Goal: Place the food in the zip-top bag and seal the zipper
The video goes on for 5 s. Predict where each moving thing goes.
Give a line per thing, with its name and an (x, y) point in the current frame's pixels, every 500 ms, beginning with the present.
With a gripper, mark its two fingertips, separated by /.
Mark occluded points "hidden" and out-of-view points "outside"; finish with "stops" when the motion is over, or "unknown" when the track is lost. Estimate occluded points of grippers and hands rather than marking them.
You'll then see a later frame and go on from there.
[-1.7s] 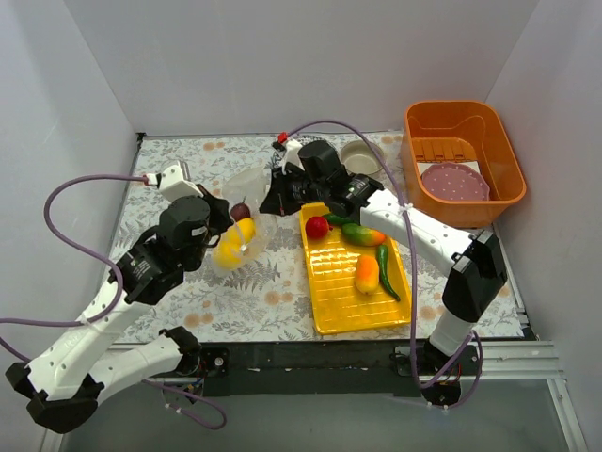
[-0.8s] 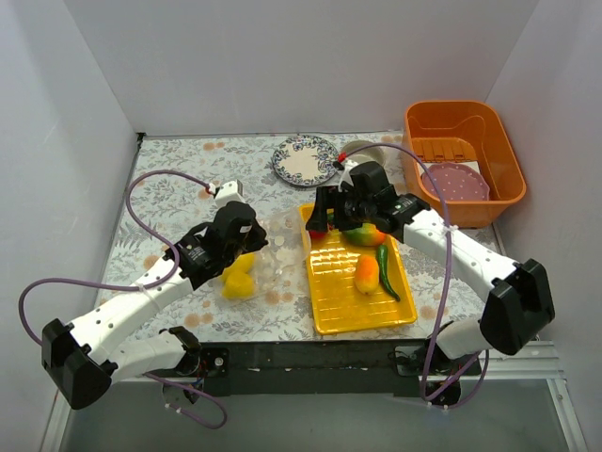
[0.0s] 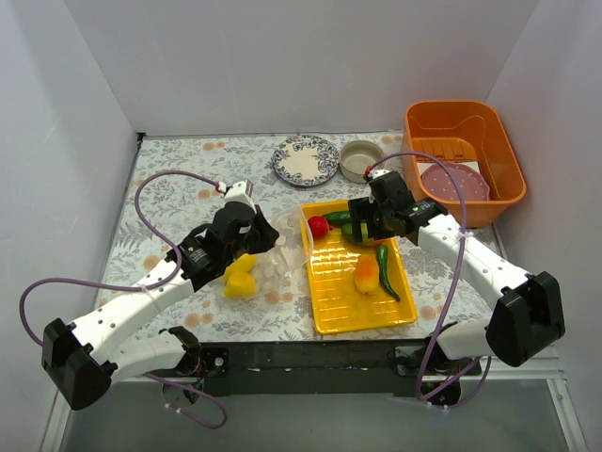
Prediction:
green and orange mango: (363, 234) (363, 234) (365, 234) (357, 236) (351, 239) (346, 242) (346, 242) (345, 243) (338, 231) (313, 234) (296, 235)
robot's right gripper: (354, 236)/(383, 230) (354, 238)/(383, 229) (352, 240)/(377, 226) (349, 247)/(370, 232) (340, 255)/(359, 242) (339, 251)/(362, 239) (337, 253)/(358, 242) (338, 253)/(355, 245) (333, 240)/(351, 233) (307, 243)/(321, 236) (289, 248)/(303, 240)

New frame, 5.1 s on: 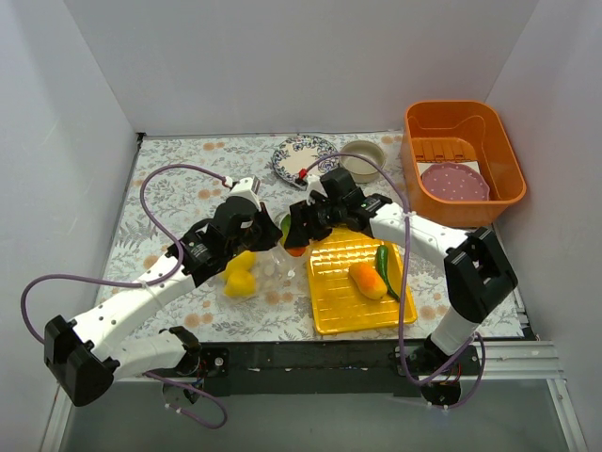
green and orange mango: (293, 234) (263, 261) (263, 261) (265, 261) stops
orange-yellow mango: (368, 281) (368, 281) (368, 281) (368, 281) (368, 281) (364, 279) (349, 261) (337, 246) (320, 242) (306, 236) (288, 247)
robot's right gripper: (285, 246)/(299, 238) (290, 238)/(313, 226) (322, 240)/(350, 231) (341, 253)/(370, 244) (348, 269)/(375, 258) (354, 290)/(374, 282) (338, 261)/(357, 254) (328, 251)/(346, 246) (313, 247)/(329, 242) (297, 242)/(312, 238) (282, 252)/(300, 247)

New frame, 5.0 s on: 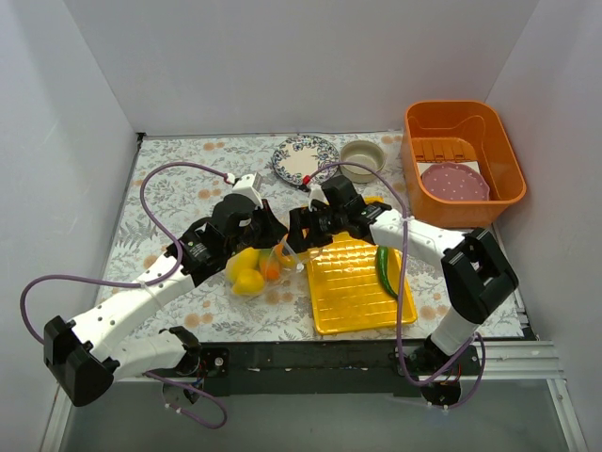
red apple: hidden (317, 225) (317, 225) (317, 225) (317, 225) (320, 230) (328, 239) (335, 240) stops
robot's left gripper: (285, 229)/(286, 229) (284, 228)/(285, 228) (276, 226)/(277, 226) (269, 222)/(270, 221) (269, 226)/(270, 225) stops
robot's right gripper: (282, 252)/(300, 247) (309, 231)/(335, 225) (341, 227)/(369, 225) (318, 215)/(342, 218) (311, 217)/(333, 220) (309, 221)/(324, 222) (325, 236)/(343, 236) (330, 245)/(355, 244) (327, 238)/(351, 238) (324, 238)/(348, 239) (325, 237)/(345, 238)

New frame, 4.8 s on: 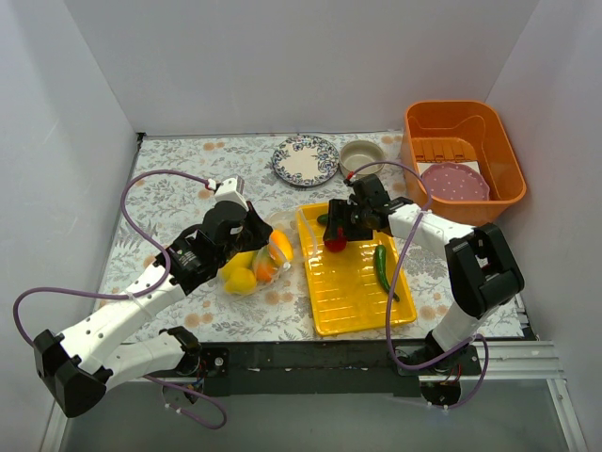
red apple: (335, 240) (333, 241) (335, 244) (342, 246) (345, 239) (324, 230) (298, 241) (279, 253) (276, 260) (273, 266) (273, 266)
robot's right gripper: (324, 238)/(347, 239) (326, 237)/(344, 238) (328, 240)/(345, 241) (335, 245)/(353, 245) (338, 236)/(356, 236) (319, 227)/(334, 225) (286, 240)/(298, 237) (271, 246)/(284, 242) (281, 235)/(300, 229) (328, 228)/(355, 229) (337, 239)/(364, 237)

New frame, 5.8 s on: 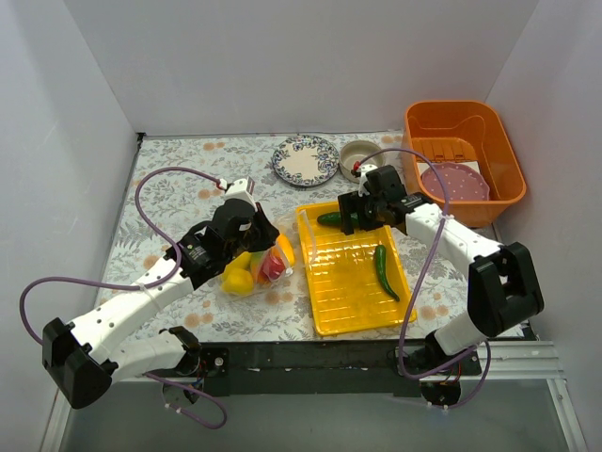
dark green cucumber: (345, 219) (345, 221) (345, 224) (344, 229) (344, 231) (344, 232) (343, 232) (341, 233) (342, 231) (338, 229) (322, 241)
robot's right gripper: (342, 228)/(369, 221) (341, 222)/(365, 212) (340, 227)/(363, 216) (344, 241)/(364, 231) (347, 238)/(365, 229) (348, 240)/(367, 229) (348, 245)/(364, 235) (349, 245)/(359, 239) (350, 243)/(360, 237) (348, 239)/(358, 235) (332, 263)/(341, 256)

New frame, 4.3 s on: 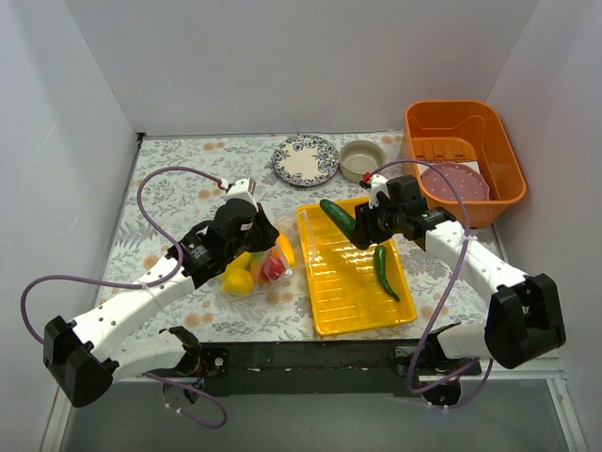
dark green cucumber: (343, 223) (327, 242) (312, 240) (299, 238) (285, 233) (274, 239) (270, 235) hidden hidden hidden hidden
robot's right gripper: (351, 239)/(362, 235) (337, 257)/(346, 251) (323, 254)/(332, 248) (309, 251)/(318, 244) (291, 246)/(300, 240) (282, 255)/(290, 248) (274, 248)/(285, 241) (278, 249)/(286, 243) (275, 245)/(282, 240) (270, 243)/(278, 237) (290, 244)/(303, 236)

